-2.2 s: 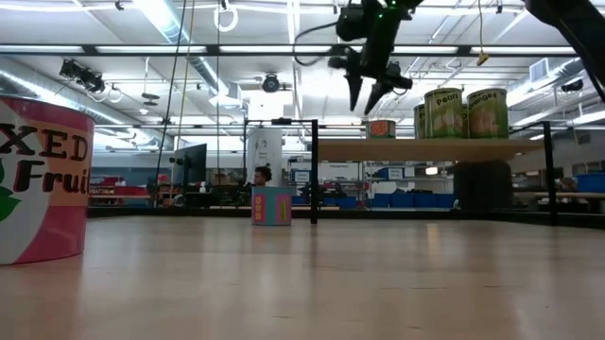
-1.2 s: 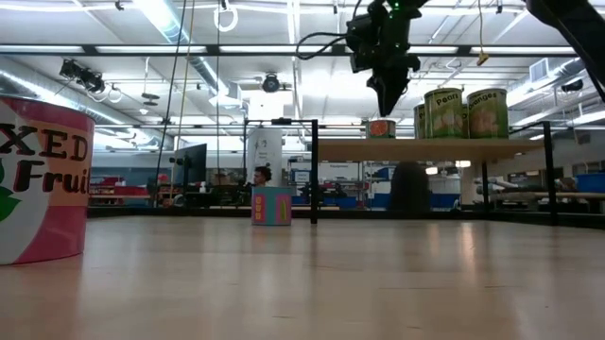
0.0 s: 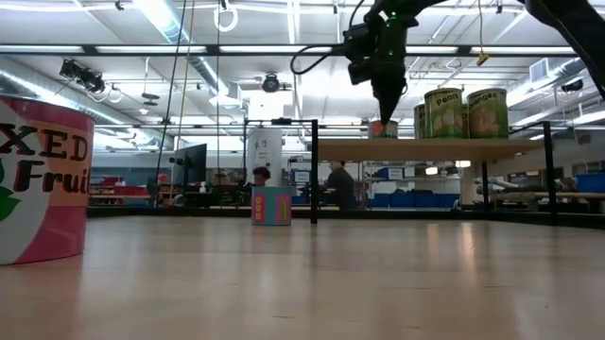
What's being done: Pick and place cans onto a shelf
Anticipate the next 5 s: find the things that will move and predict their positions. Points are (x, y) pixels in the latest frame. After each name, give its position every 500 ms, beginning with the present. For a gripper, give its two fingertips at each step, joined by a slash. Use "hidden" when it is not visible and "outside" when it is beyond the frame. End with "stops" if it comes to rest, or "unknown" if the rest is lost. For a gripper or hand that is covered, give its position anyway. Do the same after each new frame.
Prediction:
robot's left gripper: outside outside outside outside outside outside outside outside (170, 4)/outside (173, 9)/outside (174, 8)/outside
robot's right gripper: (384, 124)/(384, 124) (388, 125)/(389, 126) (390, 126)/(391, 126) (382, 115)/(386, 116) (317, 13)/(320, 22) outside outside (229, 96)/(238, 111) (260, 180)/(262, 182) (263, 203)/(266, 202) (267, 201)/(266, 202)

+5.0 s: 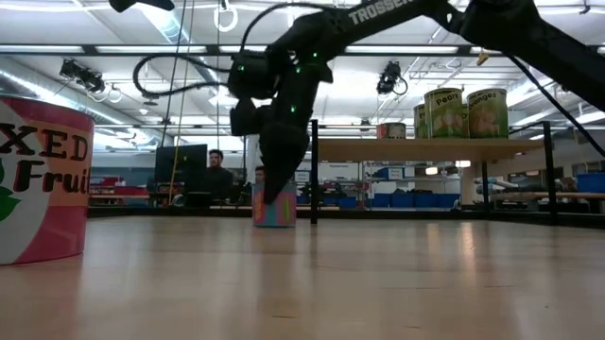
teal and pink can: (274, 205) (322, 84) (373, 87) (397, 115) (401, 124) stops
robot's left gripper: (174, 8)/outside outside outside outside outside outside (105, 60)/(112, 39) (51, 129)/(86, 127) (54, 147)/(98, 152) (47, 163)/(80, 168) (39, 172)/(55, 175)
robot's right gripper: (267, 201)/(266, 202) (307, 61)/(304, 75) (373, 81)/(374, 89) (393, 116)/(390, 123) (398, 117)/(392, 126) (384, 85)/(384, 98) outside outside outside outside outside

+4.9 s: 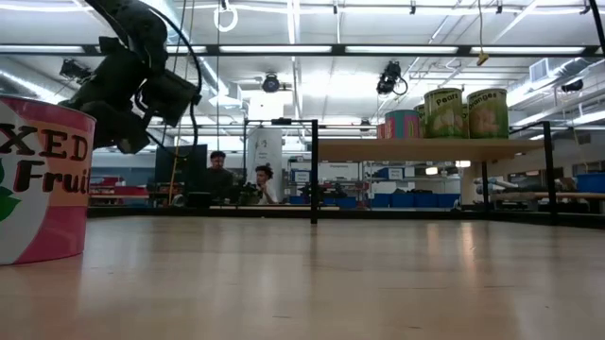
green spaghetti sauce can: hidden (158, 94) (264, 17) (259, 85) (254, 167) (251, 189) (251, 189) (251, 189) (268, 190) (284, 191) (294, 192)
robot's left gripper: (36, 175)/(55, 178) (135, 102)/(150, 87) (245, 26)/outside (263, 82)/(228, 67) (270, 147)/(221, 155) (267, 152)/(204, 164) (181, 100)/(152, 86) (174, 139)/(185, 126) (223, 167)/(226, 165) (240, 138)/(241, 138) (191, 55)/(191, 54)
robot's right gripper: outside outside outside outside outside outside outside outside outside outside/(404, 3) (312, 83)/(307, 79)

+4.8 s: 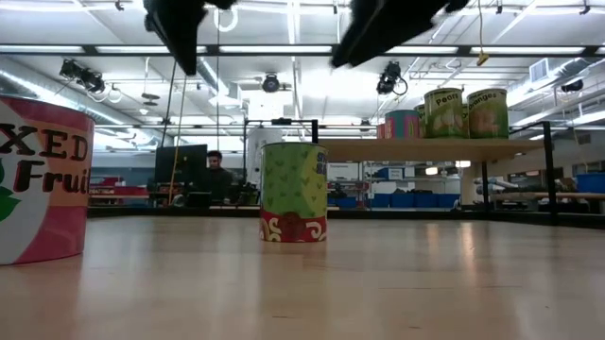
green spaghetti sauce can: (294, 192) (294, 192) (298, 191) (306, 191) (306, 191) (311, 191) (307, 128) (316, 55) (343, 94) (346, 112) (349, 128)
robot's left gripper: (194, 82)/(195, 82) (191, 40)/(191, 40) (189, 41)/(190, 40) (176, 42)/(176, 41) (167, 24)/(168, 22) (164, 24)/(168, 19) (167, 23)/(171, 19) (191, 21)/(197, 16) (202, 27)/(213, 18) (222, 39)/(233, 28) (222, 42)/(234, 30)
robot's right gripper: (353, 66)/(337, 67) (282, 130)/(278, 116) (283, 164)/(274, 160) (354, 50)/(321, 107) (314, 109)/(283, 137) (326, 161)/(289, 173) (308, 102)/(289, 125) (315, 32)/(318, 52) (339, 84)/(345, 93) (346, 117)/(350, 122) (340, 124)/(346, 128)

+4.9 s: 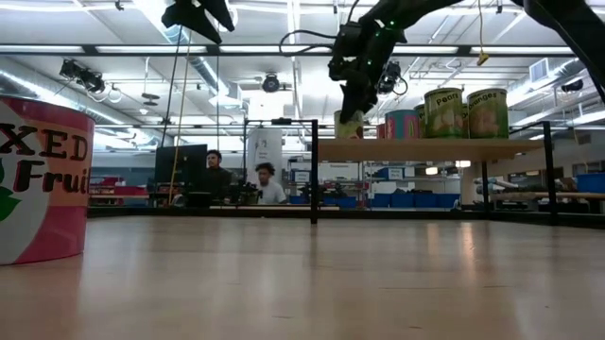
pink and white mixed fruit can: (21, 179) (21, 179) (21, 179) (21, 179) (21, 179) (35, 180) (127, 183) (300, 190) (335, 191) (335, 191) (335, 183)
robot's left gripper: (222, 42)/(234, 30) (224, 38)/(235, 25) (209, 29)/(217, 13) outside outside outside (120, 214)/(88, 215) (263, 181)/(262, 175) (199, 85)/(195, 74) (183, 68)/(181, 60) (201, 59)/(204, 51)
robot's right gripper: (341, 123)/(347, 127) (337, 118)/(344, 122) (320, 72)/(328, 80) outside/(294, 19) outside outside outside outside outside/(340, 40) (339, 78)/(311, 112) (346, 157)/(319, 168)

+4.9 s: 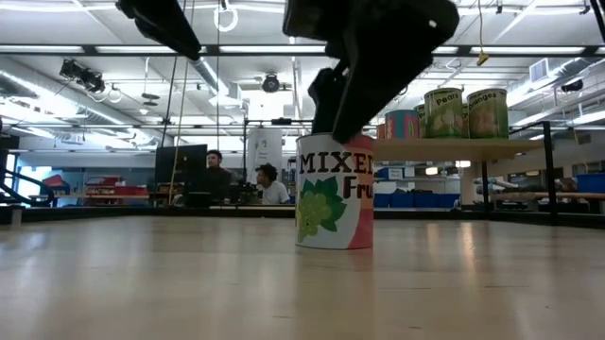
pink and white mixed fruit can: (335, 191) (337, 150) (340, 109) (343, 68) (353, 110) (346, 118) stops
robot's left gripper: (199, 59)/(201, 51) (204, 62)/(207, 56) (200, 52)/(201, 47) (216, 35)/(217, 31) (220, 33)/(226, 24) (228, 23)/(235, 11) (228, 18)/(234, 5) (228, 18)/(234, 5) (228, 18)/(234, 5) (228, 18)/(234, 5) (228, 11)/outside
robot's right gripper: (342, 139)/(315, 155) (350, 179)/(327, 190) (352, 73)/(334, 94) (346, 60)/(349, 71) (356, 103)/(358, 113) (355, 102)/(358, 112) (383, 87)/(386, 97) (400, 114)/(400, 114) (400, 121)/(400, 121) (382, 95)/(382, 95) (336, 97)/(336, 97)

